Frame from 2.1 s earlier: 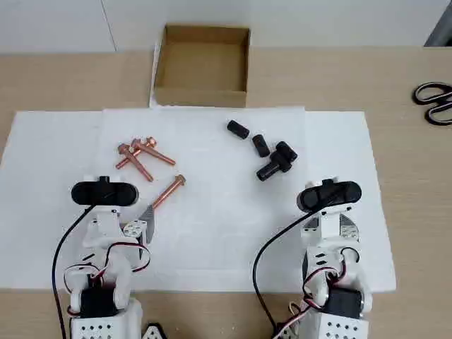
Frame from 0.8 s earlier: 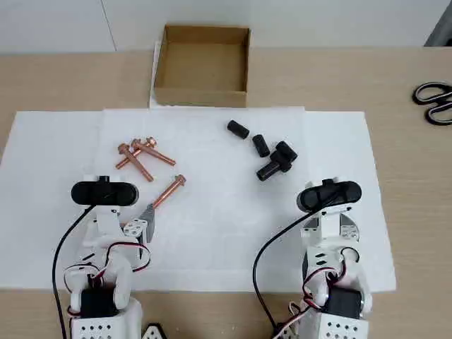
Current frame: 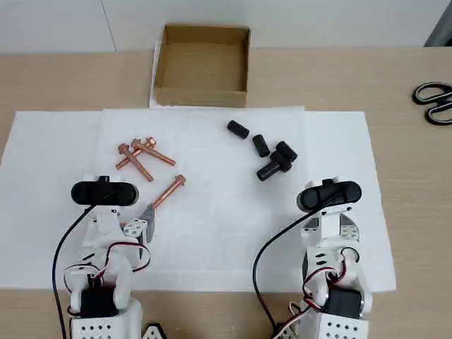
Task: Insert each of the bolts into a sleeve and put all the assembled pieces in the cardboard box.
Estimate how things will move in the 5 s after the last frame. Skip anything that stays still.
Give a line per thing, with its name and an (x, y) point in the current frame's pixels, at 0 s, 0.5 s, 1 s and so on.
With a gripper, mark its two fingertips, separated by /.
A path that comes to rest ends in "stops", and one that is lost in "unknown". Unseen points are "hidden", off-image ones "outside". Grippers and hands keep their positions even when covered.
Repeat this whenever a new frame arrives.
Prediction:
left gripper: (111, 203)/(151, 203) (111, 203)/(151, 203) (111, 203)/(151, 203) (111, 203)/(151, 203) (111, 203)/(151, 203) (111, 203)/(151, 203) (96, 199)/(139, 199) (56, 191)/(100, 188) (45, 183)/(93, 180) (56, 176)/(101, 173) (60, 175)/(105, 173)
right gripper: (322, 197)/(329, 196) (322, 197)/(329, 196) (322, 197)/(329, 196) (322, 197)/(329, 196) (322, 197)/(329, 196) (322, 197)/(329, 196) (338, 196)/(345, 196) (388, 203)/(396, 205) (391, 232)/(405, 235) (381, 199)/(414, 205) (328, 177)/(360, 182)

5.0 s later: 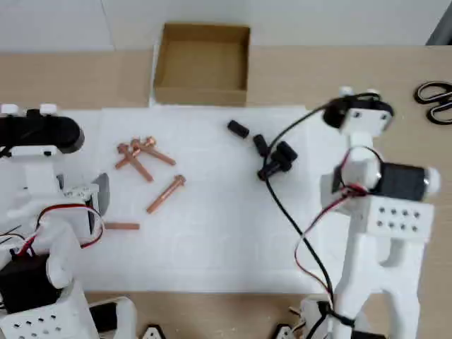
left gripper: (60, 175)/(105, 173) (64, 172)/(108, 170) (68, 173)/(110, 172) (72, 178)/(112, 176) (73, 182)/(114, 180) stops
right gripper: (328, 177)/(360, 182) (317, 157)/(350, 160) (300, 137)/(331, 138) (264, 125)/(290, 124) (251, 128)/(275, 125) (247, 140)/(269, 136) (248, 143)/(269, 139) (249, 139)/(267, 136) (251, 127)/(269, 124) (259, 143)/(275, 146) (260, 162)/(270, 190)

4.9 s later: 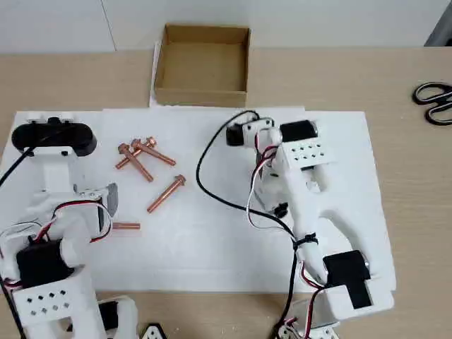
copper bolt: (136, 162) (136, 162) (136, 162) (136, 162) (136, 162) (136, 162) (136, 162) (136, 162) (133, 166) (127, 171) (118, 173)
left gripper: (75, 184)/(114, 183) (75, 184)/(114, 183) (75, 184)/(114, 183) (75, 184)/(114, 183) (77, 186)/(115, 184) (91, 187)/(126, 184) (121, 182)/(152, 178) (125, 180)/(152, 168) (125, 176)/(143, 165) (122, 174)/(129, 169) (115, 177)/(123, 174)
right gripper: (260, 161)/(270, 188) (261, 168)/(269, 199) (261, 168)/(268, 198) (259, 170)/(264, 188) (260, 167)/(265, 181) stops

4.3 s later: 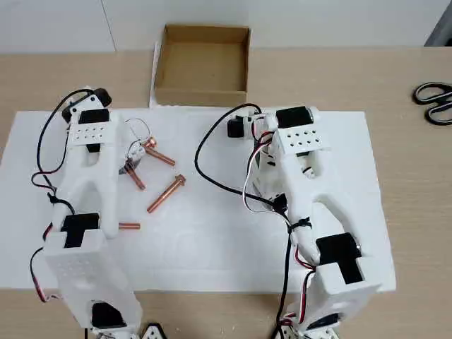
copper bolt: (130, 170) (122, 172) (113, 174) (105, 177) (106, 175) (107, 174) (107, 174) (106, 172) (101, 162) (111, 157) (122, 151)
left gripper: (125, 172)/(132, 167) (118, 175)/(125, 172) (110, 178)/(119, 177) (103, 182)/(112, 182) (104, 177)/(114, 177) (105, 174)/(115, 175) (105, 174)/(115, 174) (104, 172)/(114, 172) (100, 162)/(110, 162) (108, 155)/(119, 154) (117, 149)/(128, 146)
right gripper: (260, 164)/(265, 178) (260, 164)/(265, 178) (260, 164)/(265, 178) (260, 164)/(265, 178) (260, 164)/(265, 178) (260, 164)/(265, 178) (260, 164)/(265, 178) (260, 164)/(265, 178) (260, 164)/(265, 178) (263, 172)/(272, 179) (266, 180)/(280, 181)

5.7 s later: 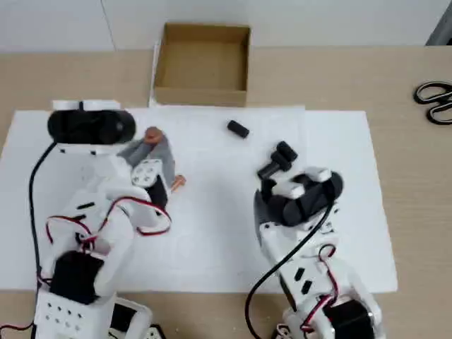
black sleeve: (268, 189) (251, 199) (237, 207) (236, 209) (235, 211) (236, 211) hidden hidden hidden (235, 213) (272, 178)
copper bolt: (156, 145) (201, 151) (220, 166) (224, 171) (228, 177) (229, 186) (231, 196) (232, 198) (232, 204) (235, 208) (274, 172)
left gripper: (150, 141)/(162, 138) (191, 139)/(205, 137) (210, 153)/(223, 151) (215, 157)/(228, 155) (219, 163)/(231, 161) (222, 172)/(234, 173) (225, 184)/(237, 186) (225, 187)/(238, 189) (225, 189)/(244, 196) (189, 192)/(222, 197) (123, 190)/(162, 194)
right gripper: (258, 191)/(277, 186) (242, 202)/(260, 195) (228, 210)/(245, 202) (227, 213)/(244, 204) (226, 214)/(243, 206) (227, 215)/(244, 206) (227, 215)/(244, 206) (227, 215)/(244, 206) (227, 215)/(244, 206) (226, 214)/(244, 206) (261, 177)/(282, 172)

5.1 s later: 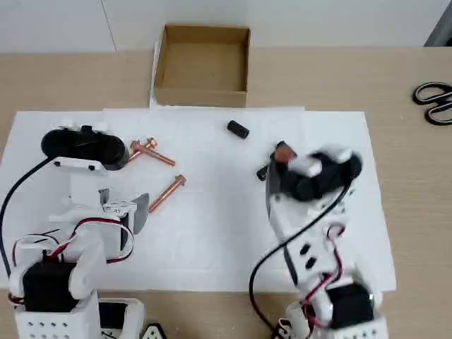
black sleeve: (282, 169) hidden hidden hidden hidden hidden hidden (236, 83) stops
copper bolt: (283, 163) hidden hidden hidden hidden hidden hidden (237, 77) stops
right gripper: (270, 168)/(291, 163) (242, 40)/(258, 34) (225, 39)/(238, 35) (216, 58)/(231, 53) (220, 60)/(248, 53) (244, 50)/(278, 44) (268, 40)/(309, 35) (278, 52)/(319, 50) (265, 96)/(297, 101) (253, 140)/(276, 152) (248, 154)/(268, 166)

